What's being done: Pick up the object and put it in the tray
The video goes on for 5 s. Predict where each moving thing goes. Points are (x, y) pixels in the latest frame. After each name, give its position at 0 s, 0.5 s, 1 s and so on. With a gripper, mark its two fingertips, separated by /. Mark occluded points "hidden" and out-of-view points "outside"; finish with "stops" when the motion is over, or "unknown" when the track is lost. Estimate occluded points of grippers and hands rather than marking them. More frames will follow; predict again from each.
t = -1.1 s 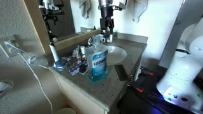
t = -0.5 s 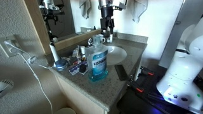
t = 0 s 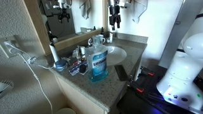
white tube: (111, 37) (111, 37) (111, 37) (111, 37) (111, 37) (111, 37) (111, 37) (110, 33) (110, 29) (105, 25) (96, 24)
gripper: (118, 28)/(114, 30) (120, 24)/(116, 26) (117, 26)/(112, 28) (116, 28)/(111, 30) (115, 29)/(109, 31) (112, 30)/(108, 31) (110, 31)/(109, 31) (111, 31)/(111, 31) (109, 25)/(109, 25) (104, 15)/(104, 15) (93, 15)/(93, 16)

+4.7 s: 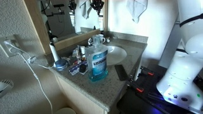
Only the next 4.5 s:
white tube: (101, 23) (92, 24) (85, 28) (79, 33) (76, 37) (74, 42) (71, 45) (71, 50) (70, 53) (70, 53)
gripper: (99, 15)/(99, 15) (89, 16)/(89, 16) (82, 19)/(82, 19) (76, 24)/(76, 24) (73, 28)/(73, 28) (71, 34)/(71, 34) (68, 37)/(68, 37) (70, 36)/(66, 37) (73, 32)/(64, 34) (79, 24)/(70, 25)

